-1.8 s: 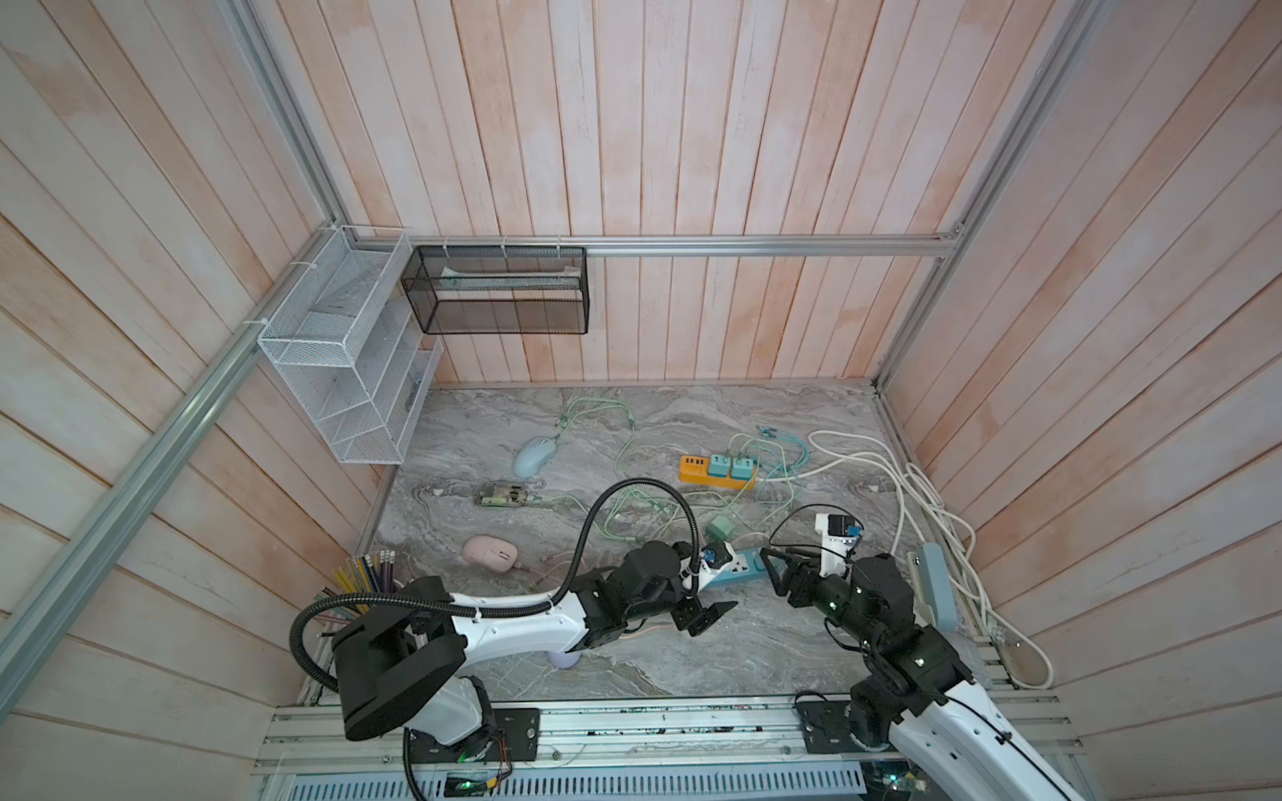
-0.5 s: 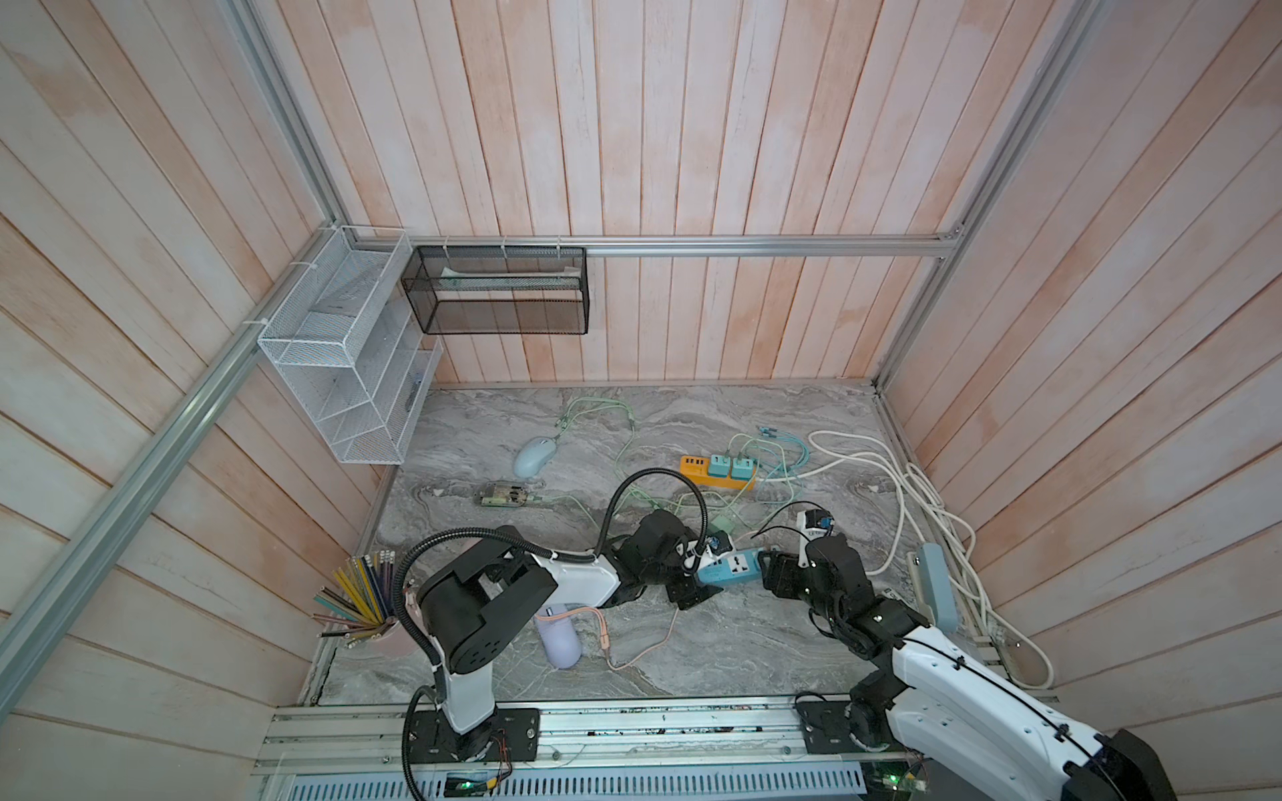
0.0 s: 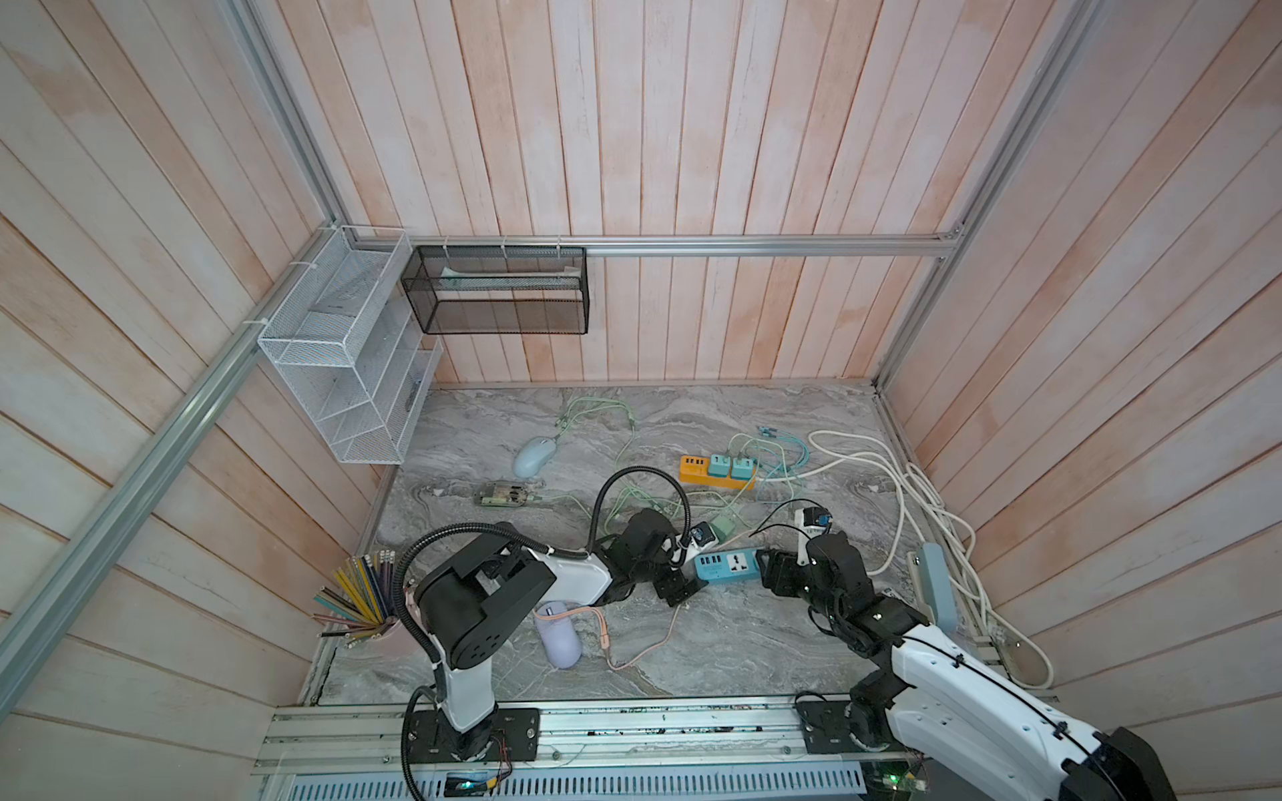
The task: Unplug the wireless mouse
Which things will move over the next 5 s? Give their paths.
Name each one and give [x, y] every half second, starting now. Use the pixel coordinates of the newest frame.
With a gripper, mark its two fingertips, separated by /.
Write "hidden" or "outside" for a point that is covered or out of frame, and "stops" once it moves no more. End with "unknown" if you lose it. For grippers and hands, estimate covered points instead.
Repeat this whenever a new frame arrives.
blue power strip: [737, 567] [737, 567] [737, 567] [737, 567] [740, 566] [750, 563] [751, 562] [753, 561] [755, 562] [783, 568] [799, 573]
pink charging cable: [637, 637] [637, 637] [637, 637] [637, 637] [638, 637] [643, 637] [644, 637] [645, 637] [650, 634] [667, 628] [677, 625]
robot's left gripper: [686, 543]/[706, 584] [704, 549]/[719, 589] [708, 555]/[718, 584] [710, 558]/[718, 581] [714, 557]/[721, 581] [723, 555]/[731, 578] [722, 554]/[730, 577] [725, 555]/[733, 578] [717, 554]/[728, 585] [753, 565]/[761, 591] [772, 563]/[786, 599]
robot's right gripper: [759, 553]/[788, 556] [758, 552]/[787, 556] [756, 550]/[785, 553] [751, 547]/[778, 549] [756, 547]/[776, 548] [767, 543]/[788, 543] [765, 542]/[786, 542] [769, 539]/[791, 539] [758, 534]/[779, 534] [773, 506]/[795, 506] [781, 507]/[803, 508]

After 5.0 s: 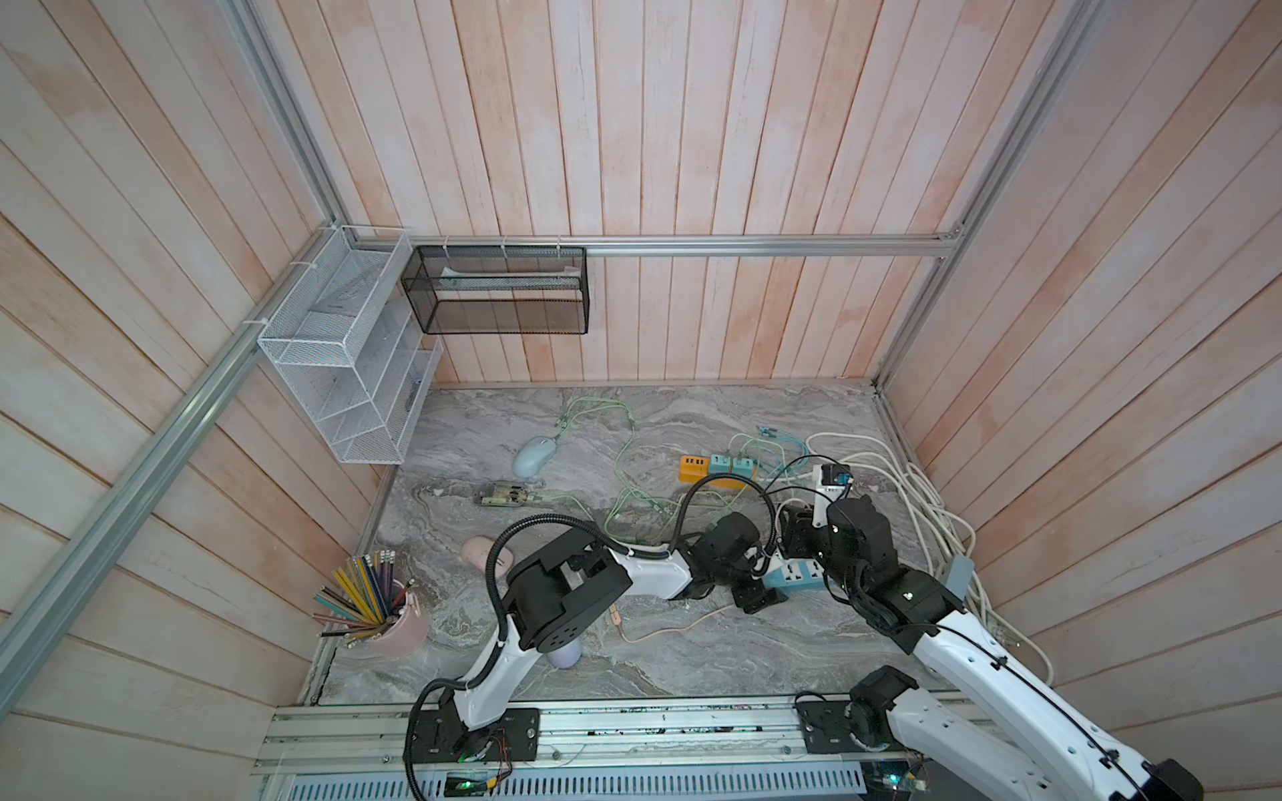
teal USB charger: hidden hidden [729, 569] [719, 580] [709, 591] [712, 581] [704, 568] hidden [677, 563] [686, 564] [693, 562]
pink charging cable: [677, 625] [681, 619] [653, 623] [651, 624] [649, 625] [649, 625] [647, 623] stops
robot's left gripper: [772, 563]/[786, 599] [742, 554]/[754, 600] [706, 560]/[716, 608] [700, 555]/[710, 598] [709, 572]/[709, 572] [700, 557]/[701, 558] [702, 552]/[702, 553] [702, 549]/[703, 550] [693, 537]/[693, 537] stops
robot's right gripper: [781, 507]/[803, 508] [777, 514]/[799, 514] [713, 558]/[727, 548] [697, 578]/[710, 566] [692, 583]/[705, 570] [699, 574]/[714, 561] [689, 576]/[710, 558] [693, 577]/[706, 565] [696, 579]/[703, 571] [699, 572]/[722, 553] [697, 579]/[715, 560]

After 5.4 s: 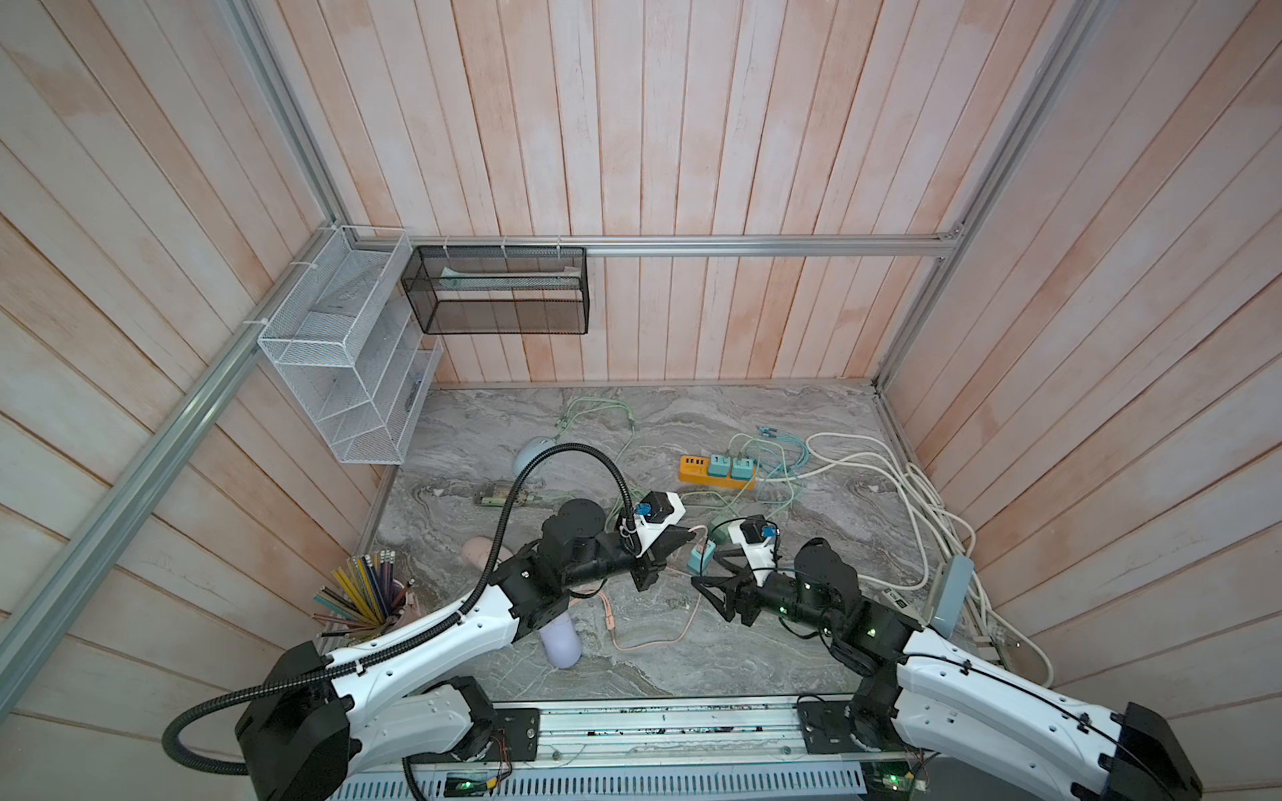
robot's left gripper: [693, 533]/[693, 534] [694, 531]/[695, 531] [693, 529]/[694, 530] [694, 531]/[694, 532] [697, 531]/[697, 532] [695, 528]/[695, 529] [698, 520]/[710, 549] [713, 543]/[718, 568] [716, 553]/[718, 563] stops
robot's right gripper: [693, 579]/[713, 557] [691, 568]/[710, 546] [693, 562]/[707, 545] [691, 564]/[710, 544] [689, 559]/[709, 537] [697, 553]/[710, 538] [712, 565]/[726, 552] [702, 583]/[712, 567] stops

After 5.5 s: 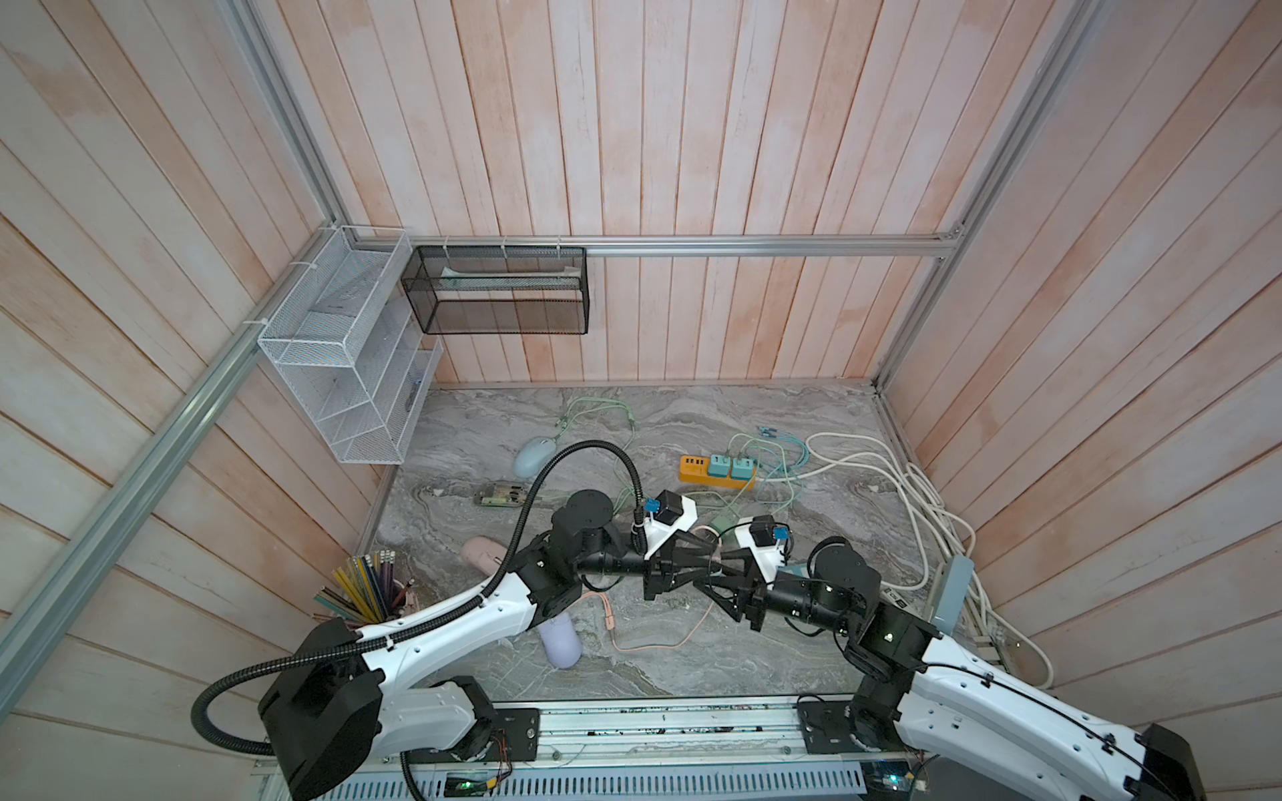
pink charging cable: [649, 619] [649, 619] [649, 619] [649, 619] [649, 617] [647, 610] [645, 605] [638, 603] [634, 603] stops
robot's left gripper: [717, 550]/[720, 567] [720, 544]/[724, 564] [726, 554]/[726, 556] [722, 569]/[722, 572] [720, 561]/[720, 564] [718, 536]/[719, 538] [702, 498]/[702, 500] [680, 515]/[680, 517] [668, 518]/[668, 520] [650, 551]/[651, 552] [609, 535]/[640, 545]
robot's right gripper: [695, 579]/[704, 560] [695, 577]/[705, 559] [696, 580]/[710, 555] [695, 590]/[705, 558] [696, 587]/[702, 566] [695, 568]/[705, 550] [700, 578]/[712, 563] [744, 543]/[762, 542] [733, 544]/[751, 544] [731, 532]/[755, 530] [685, 536]/[708, 526]

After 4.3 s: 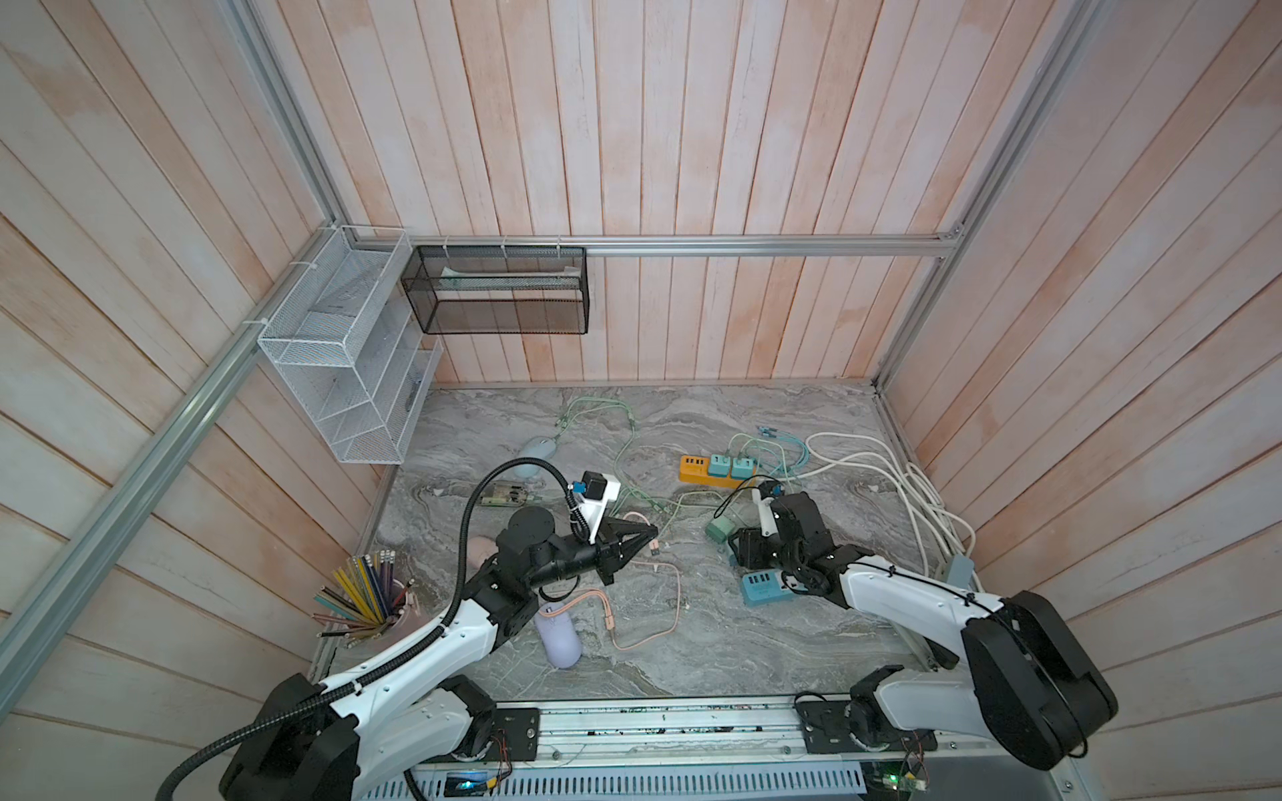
robot's left gripper: [655, 529]/[656, 530] [638, 564]/[655, 576] [562, 520]/[599, 514] [550, 561]/[587, 543] [474, 534]/[512, 512] [463, 536]/[502, 514] [465, 535]/[505, 515] [476, 529]/[515, 517] [494, 517]/[529, 514] stops
robot's right gripper: [730, 540]/[754, 539] [716, 531]/[740, 527] [650, 537]/[670, 522] [615, 533]/[633, 516] [550, 586]/[561, 562] [516, 602]/[527, 578] [521, 593]/[522, 591] [564, 562]/[565, 561] [593, 559]/[597, 555] [542, 575]/[553, 553] [546, 597]/[556, 569]

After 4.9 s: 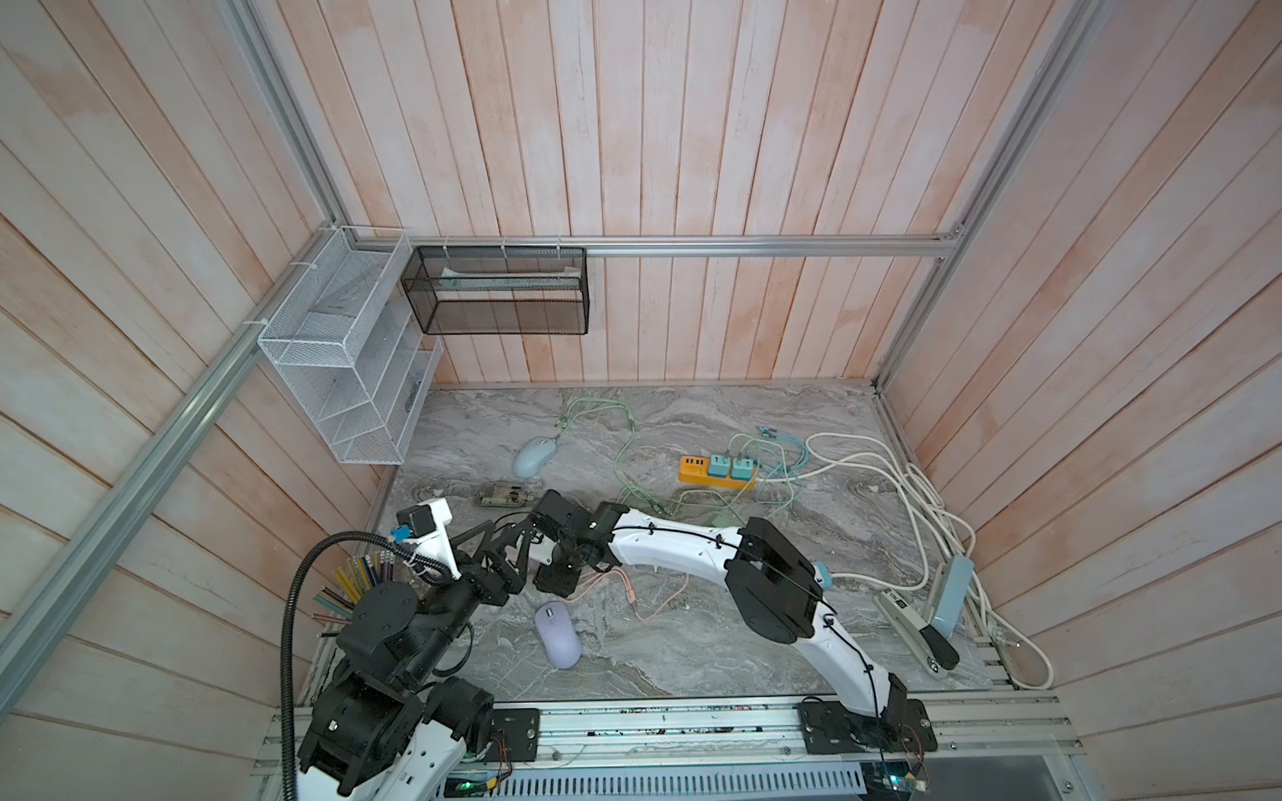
pink wireless mouse: hidden hidden [527, 557] [619, 541] [642, 533] [651, 526] [682, 543] [676, 536] stops
pink charging cable: [627, 587] [631, 582] [650, 573] [664, 556] [679, 546] [696, 548] [707, 555] stops
robot's left gripper: [495, 522]/[531, 522] [495, 523]/[531, 523] [491, 522]/[528, 523] [501, 516]/[538, 522] [563, 528]/[589, 549] [639, 541]/[662, 579] [651, 517]/[678, 555] [660, 519]/[681, 548] [672, 525]/[682, 539] [666, 528]/[679, 544] [664, 533]/[677, 548]
robot's right gripper: [538, 590]/[549, 563] [556, 588]/[562, 573] [574, 580]/[575, 579] [615, 523]/[615, 522] [665, 511]/[665, 510] [686, 511]/[685, 511] [698, 520]/[697, 520] [702, 522]/[701, 522] [700, 521]/[699, 520] [688, 510]/[689, 509] [678, 513]/[680, 510]

